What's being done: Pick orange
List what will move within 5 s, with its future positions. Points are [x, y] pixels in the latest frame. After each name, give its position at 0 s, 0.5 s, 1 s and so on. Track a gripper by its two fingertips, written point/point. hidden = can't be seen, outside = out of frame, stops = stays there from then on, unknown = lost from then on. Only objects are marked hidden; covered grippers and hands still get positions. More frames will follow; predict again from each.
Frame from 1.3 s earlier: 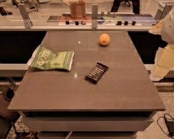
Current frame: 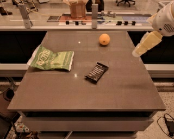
robot gripper: [135, 54]/[147, 20] [124, 50]/[137, 21] [113, 46]/[127, 22] [105, 42]/[119, 23] [103, 41]/[117, 24] [100, 42]/[114, 26] [98, 44]/[112, 28] [97, 46]/[110, 30] [97, 46]/[107, 32] [97, 45]/[105, 34] [97, 44]/[103, 35]

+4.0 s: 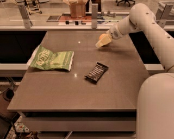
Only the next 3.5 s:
orange: [104, 39] [104, 39] [103, 40] [103, 40] [103, 40] [102, 36] [102, 33] [103, 29]
robot gripper: [97, 46]/[107, 32] [97, 45]/[105, 34] [97, 44]/[103, 35] [97, 43]/[101, 36] [97, 43]/[101, 36] [96, 40]/[101, 33] [96, 37]/[101, 30] [96, 34]/[101, 26]

